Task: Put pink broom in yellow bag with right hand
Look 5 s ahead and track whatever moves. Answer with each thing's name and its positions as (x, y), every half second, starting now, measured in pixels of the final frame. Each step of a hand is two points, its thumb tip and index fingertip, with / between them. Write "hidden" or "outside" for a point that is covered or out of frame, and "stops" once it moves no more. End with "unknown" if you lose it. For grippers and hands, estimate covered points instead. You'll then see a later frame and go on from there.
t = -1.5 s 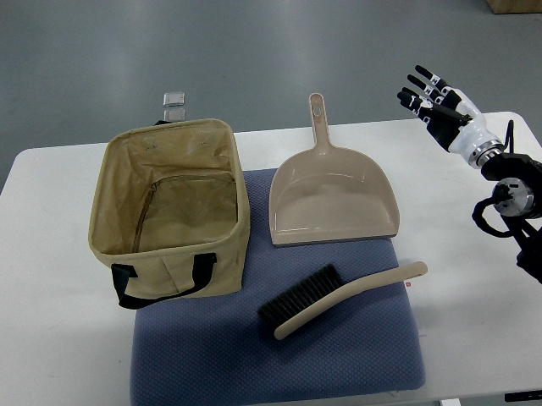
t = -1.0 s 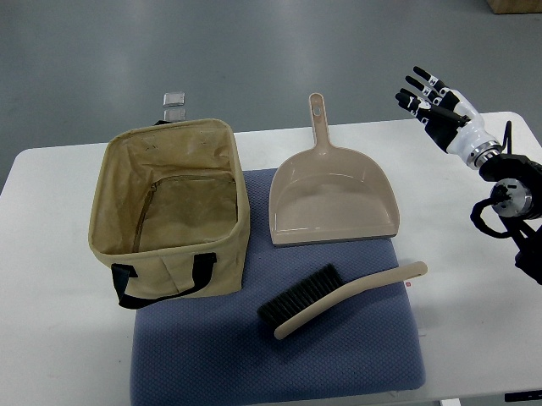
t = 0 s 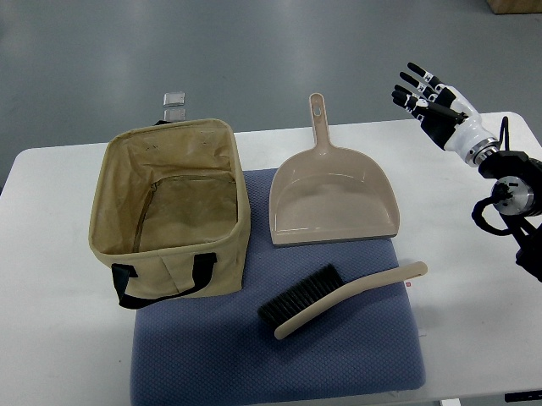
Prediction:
white and black robot hand: (415, 106)/(409, 65) (414, 106)/(407, 65) (413, 105)/(406, 64) (414, 105)/(406, 64) (419, 106)/(404, 62) (404, 144)/(378, 89) (384, 231)/(343, 171) (399, 281)/(346, 236) (398, 287)/(355, 259) (392, 288)/(358, 271) (390, 288)/(364, 275)

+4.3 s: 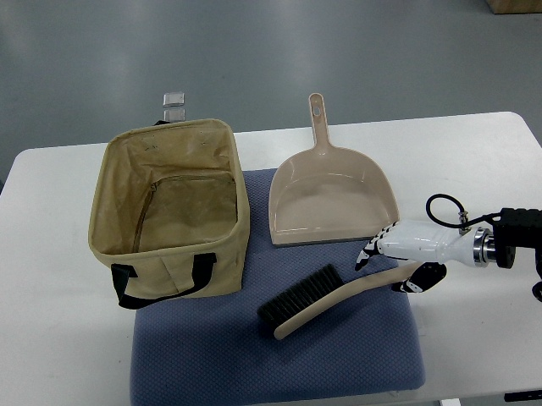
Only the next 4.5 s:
pink hand broom with black bristles: (329, 296) (329, 296) (330, 281) (335, 210) (324, 102) (221, 115) (186, 157) (173, 199) stops
white and black robot hand: (392, 288)/(356, 269) (391, 288)/(362, 273) (387, 260)/(366, 250) (391, 178)/(373, 168) (385, 64)/(367, 52) (276, 64)/(254, 54) (252, 83)/(215, 47) (256, 101)/(200, 30) (347, 31)/(390, 0) (453, 52)/(454, 5)

